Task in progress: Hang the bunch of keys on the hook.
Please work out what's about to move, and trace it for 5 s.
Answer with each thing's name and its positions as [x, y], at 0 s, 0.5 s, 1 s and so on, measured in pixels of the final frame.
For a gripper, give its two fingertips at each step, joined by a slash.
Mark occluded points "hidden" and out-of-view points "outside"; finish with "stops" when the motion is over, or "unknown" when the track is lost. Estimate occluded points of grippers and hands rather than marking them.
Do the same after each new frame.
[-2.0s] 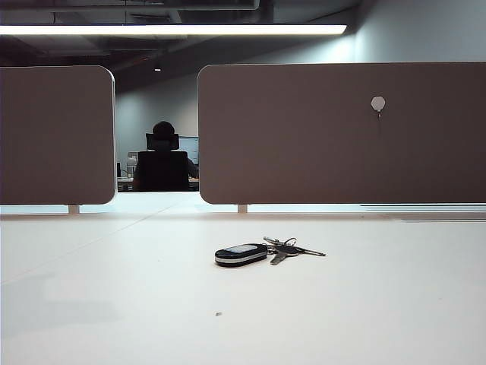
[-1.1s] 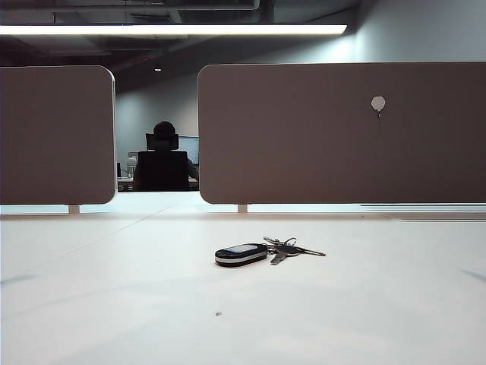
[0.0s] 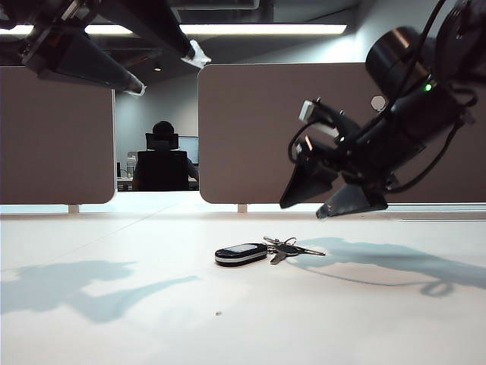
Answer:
bunch of keys with black fob: [264, 252] [265, 252] [267, 252] [267, 252] [267, 252] [267, 252] [274, 248] [276, 223] [303, 120] [370, 65] [375, 95]
robot's left gripper: [145, 86]/[195, 53] [129, 105]/[181, 80] [122, 118]/[174, 94] [122, 118]/[174, 94] [121, 119]/[173, 95] [119, 119]/[171, 97] [119, 119]/[171, 97] [116, 123]/[169, 101] [126, 106]/[179, 81] outside outside
robot's right gripper: [282, 205]/[318, 215] [288, 242]/[306, 246] [294, 231]/[295, 231] [286, 180]/[293, 182] [286, 223]/[305, 222] [286, 248]/[304, 246] [292, 242]/[294, 241] [292, 205]/[294, 205] [310, 66]/[312, 66] [373, 9]/[375, 9] [380, 57]/[382, 57]

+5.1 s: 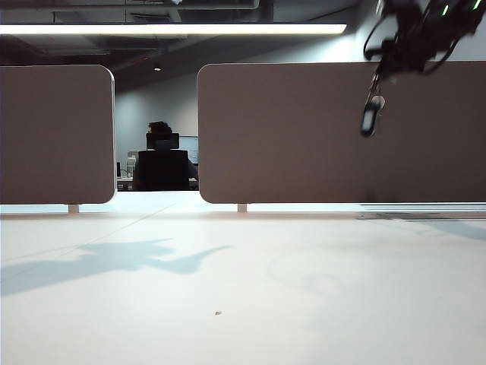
bunch of keys with black fob: [372, 106] [383, 128] [382, 132] [384, 144] [387, 150] [385, 145] [378, 143] [380, 148] [382, 148] [383, 144] [374, 143]
robot's left gripper: outside [186, 19]/[237, 6] [193, 38]/[244, 27] [187, 34]/[238, 23] [187, 31]/[238, 20] [187, 31]/[238, 20] [188, 35]/[238, 24] [188, 37]/[238, 26] stops
robot's right gripper: [376, 75]/[378, 74] [392, 103]/[393, 103] [384, 104]/[385, 104] [382, 112]/[383, 111] [386, 121]/[388, 121] [380, 105]/[382, 105] [380, 109]/[381, 108] [380, 117]/[382, 116] [384, 128]/[386, 128] [377, 116]/[378, 116] [380, 113]/[382, 113]

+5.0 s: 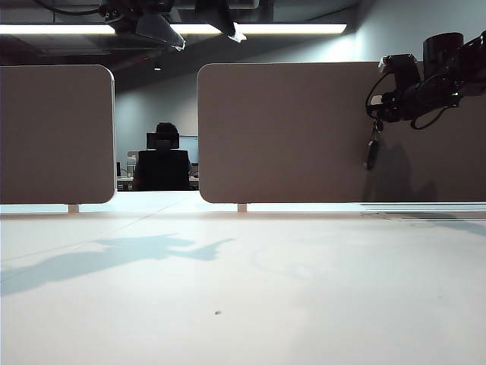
bunch of keys with black fob: [374, 143] [389, 142] [387, 146] [383, 148] stops
robot's left gripper: [187, 40]/[238, 30] [188, 42]/[238, 32] [188, 43]/[239, 33] [188, 46]/[238, 36] [184, 35]/[235, 24] outside outside outside outside [3, 107]/[6, 105] [6, 172]/[9, 171]
robot's right gripper: [380, 113]/[382, 113] [392, 111]/[393, 111] [390, 120]/[392, 120] [386, 122]/[406, 120] [392, 116]/[408, 115] [391, 79]/[393, 79] outside outside outside outside outside

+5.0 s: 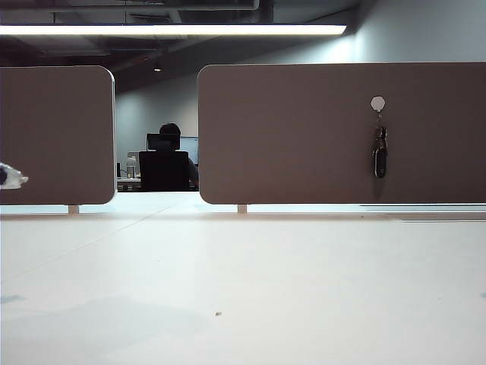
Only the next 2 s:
robot's left gripper: [6, 172]/[9, 171] [9, 171]/[12, 169] outside outside outside

